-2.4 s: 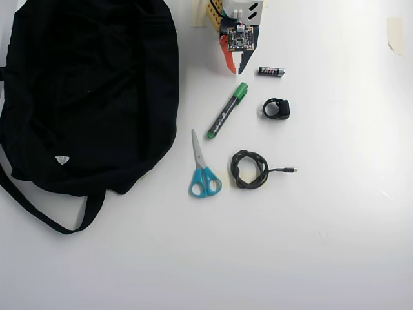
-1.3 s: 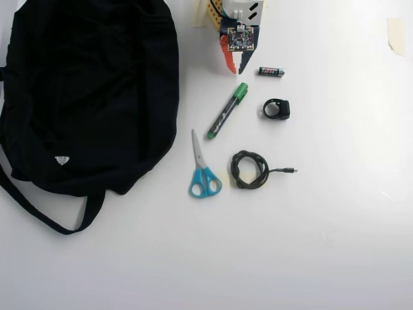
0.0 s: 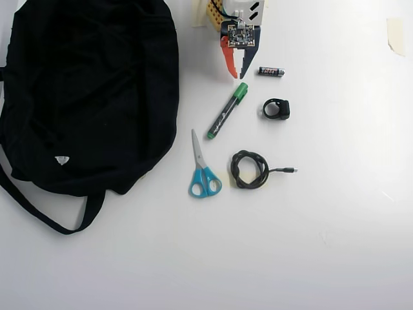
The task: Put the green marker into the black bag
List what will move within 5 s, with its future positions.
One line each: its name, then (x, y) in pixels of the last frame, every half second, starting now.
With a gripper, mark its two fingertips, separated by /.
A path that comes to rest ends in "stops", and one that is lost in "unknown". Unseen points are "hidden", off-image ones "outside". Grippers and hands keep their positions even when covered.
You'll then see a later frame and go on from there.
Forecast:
gripper: (244, 83)/(244, 83) (252, 100)/(252, 100) (266, 138)/(266, 138) (267, 166)/(267, 166) (267, 171)/(267, 171) (261, 167)/(261, 167) (248, 138)/(248, 138) (241, 112)/(241, 112) (232, 108)/(231, 108) (243, 111)/(225, 116) (250, 113)/(232, 119)

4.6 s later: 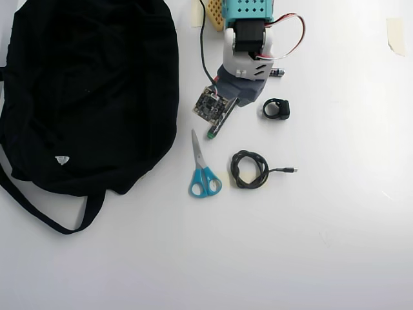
green marker: (228, 110) (228, 110) (228, 110) (230, 112) (234, 113) (235, 112) (237, 112) hidden hidden (185, 76) (90, 52)
gripper: (247, 109)/(229, 114) (250, 114)/(232, 120) (253, 121)/(234, 127) (247, 126)/(230, 131) (246, 126)/(241, 128) (246, 122)/(242, 124) (247, 121)/(243, 123) (250, 116)/(246, 118) (251, 102)/(247, 105) (202, 96)/(197, 97) (101, 89)/(97, 86)

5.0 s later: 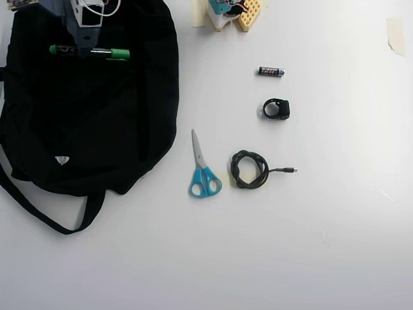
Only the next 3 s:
green marker: (90, 52) (86, 62) stops
gripper: (101, 89)/(97, 86) (154, 102)/(122, 94) (252, 76)/(252, 76) (256, 79)/(256, 79) (247, 80)/(247, 80) (243, 76)/(243, 76) (243, 76)/(243, 76)

